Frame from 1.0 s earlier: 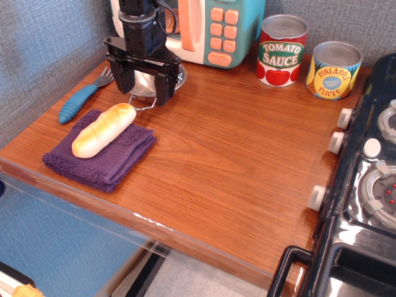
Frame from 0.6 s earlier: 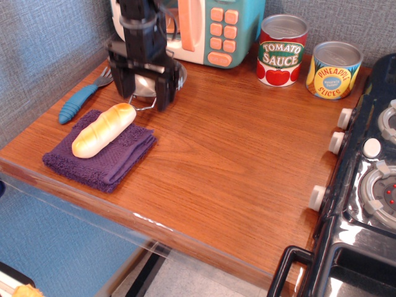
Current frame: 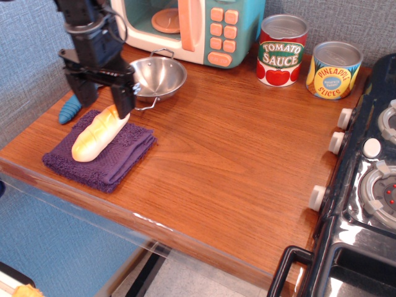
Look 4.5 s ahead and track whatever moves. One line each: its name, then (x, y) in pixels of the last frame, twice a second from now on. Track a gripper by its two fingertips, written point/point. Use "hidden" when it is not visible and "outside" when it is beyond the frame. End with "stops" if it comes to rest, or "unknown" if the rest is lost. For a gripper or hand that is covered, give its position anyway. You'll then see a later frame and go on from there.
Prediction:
toy bread loaf: (101, 133) (99, 132) (98, 131) (98, 131) (105, 105) (125, 70) (151, 82) (153, 87) (151, 90) (151, 90)
black robot gripper: (88, 104)/(124, 116) (75, 130)/(111, 142) (72, 137)/(107, 151) (77, 139)/(107, 150) (87, 118)/(117, 126) (107, 82)/(137, 88) (132, 91)/(164, 96) (124, 89)/(161, 97) (100, 81)/(139, 88) (97, 90)/(134, 102)

